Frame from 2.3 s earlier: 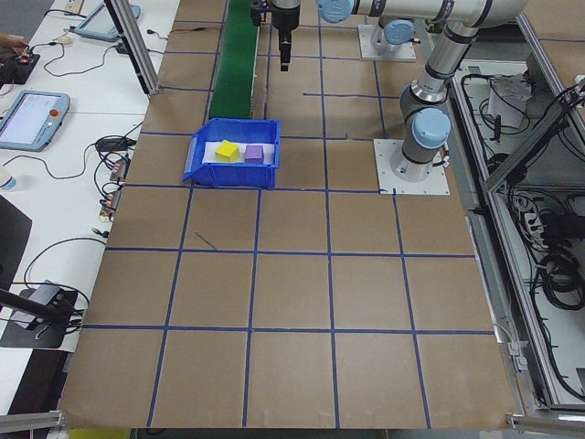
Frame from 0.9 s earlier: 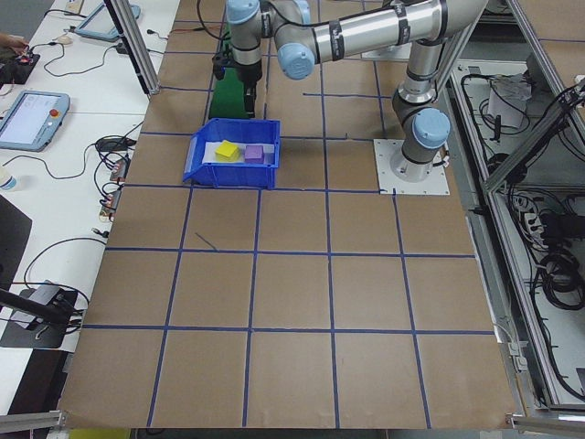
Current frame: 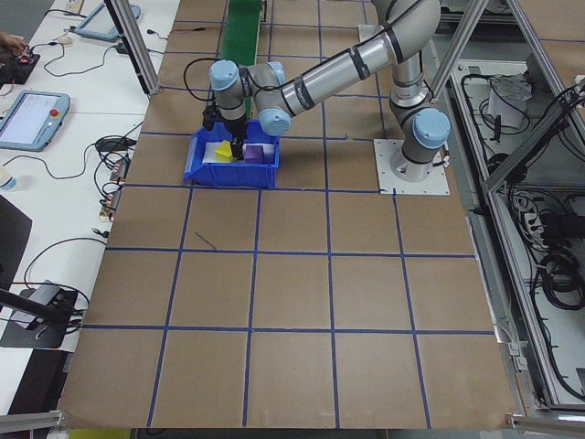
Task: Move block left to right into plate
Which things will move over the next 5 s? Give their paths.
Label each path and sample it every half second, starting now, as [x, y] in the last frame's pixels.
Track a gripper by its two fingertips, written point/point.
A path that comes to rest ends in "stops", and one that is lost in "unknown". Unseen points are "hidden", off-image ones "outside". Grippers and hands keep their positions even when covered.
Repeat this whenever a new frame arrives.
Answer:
purple cube: [254, 154] [250, 146] [246, 139] [241, 130] [233, 111] [224, 92] [225, 92] [228, 94] [230, 92] [232, 86] hidden
robot's left gripper: [240, 158]/[244, 139] [252, 159]/[253, 150] [251, 154]/[251, 148] [238, 131]/[239, 125] [223, 104]/[224, 98] [221, 92]/[222, 85] [225, 92]/[227, 84] [228, 97]/[232, 81] [227, 87]/[231, 71] [216, 103]/[221, 86] [212, 131]/[220, 114]

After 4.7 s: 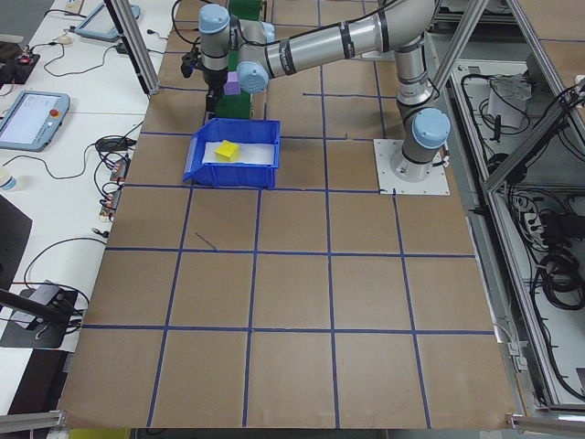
purple cube: [232, 83] hidden hidden hidden [234, 62] hidden hidden hidden hidden hidden hidden
yellow cube: [227, 152] [227, 152] [227, 152] [227, 152] [227, 148] [223, 133] [224, 113] [228, 92] [230, 93] stops
robot's left gripper: [213, 115]/[219, 97] [215, 143]/[223, 125] [220, 155]/[228, 136] [224, 158]/[230, 145] [226, 156]/[229, 150] [220, 141]/[222, 135] [227, 107]/[227, 101] [230, 94]/[229, 87] [234, 97]/[233, 88] [233, 101]/[233, 84] [235, 92]/[236, 75]

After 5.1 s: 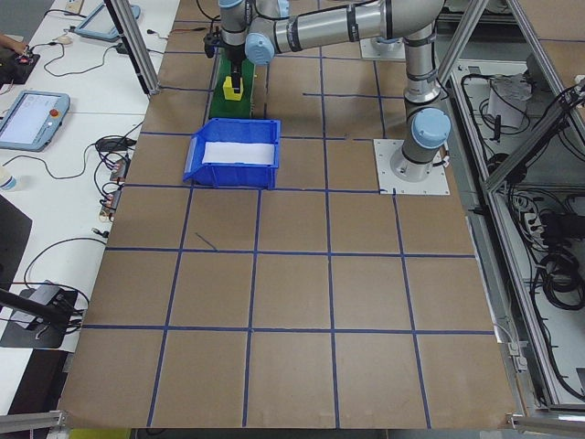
purple cube: hidden [239, 28] [240, 24] [241, 20] [242, 16] [242, 12] hidden hidden hidden hidden hidden
yellow cube: [233, 89] [234, 82] [234, 77] [235, 72] [236, 67] [237, 62] [237, 57] [238, 52] [239, 48] [239, 43] [240, 38]
robot's left gripper: [237, 92]/[239, 75] [257, 86]/[258, 68] [269, 70]/[271, 53] [272, 65]/[275, 48] [271, 70]/[274, 52] stops
robot's right gripper: outside [253, 1]/outside [239, 0]/outside [240, 8]/[240, 2] [244, 14]/[243, 7] [246, 17]/[246, 13] [249, 2]/outside outside outside stops

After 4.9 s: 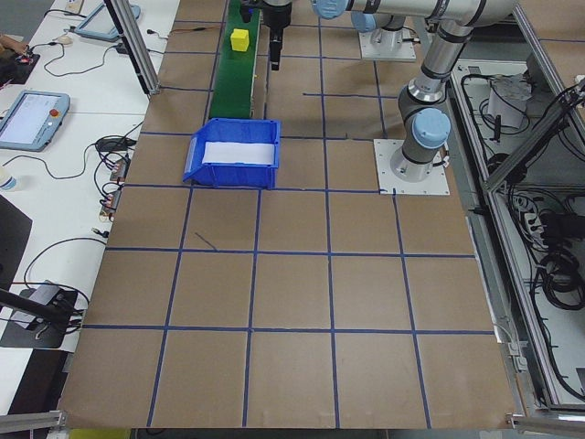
yellow cube: [239, 39] [240, 35] [241, 31] [241, 27] [242, 22] [243, 19] [244, 16] [244, 12] [245, 8] hidden hidden
robot's right gripper: outside outside outside outside outside [242, 3]/outside [239, 10]/[243, 5] [243, 16]/[245, 12] [245, 9]/[247, 5] outside outside

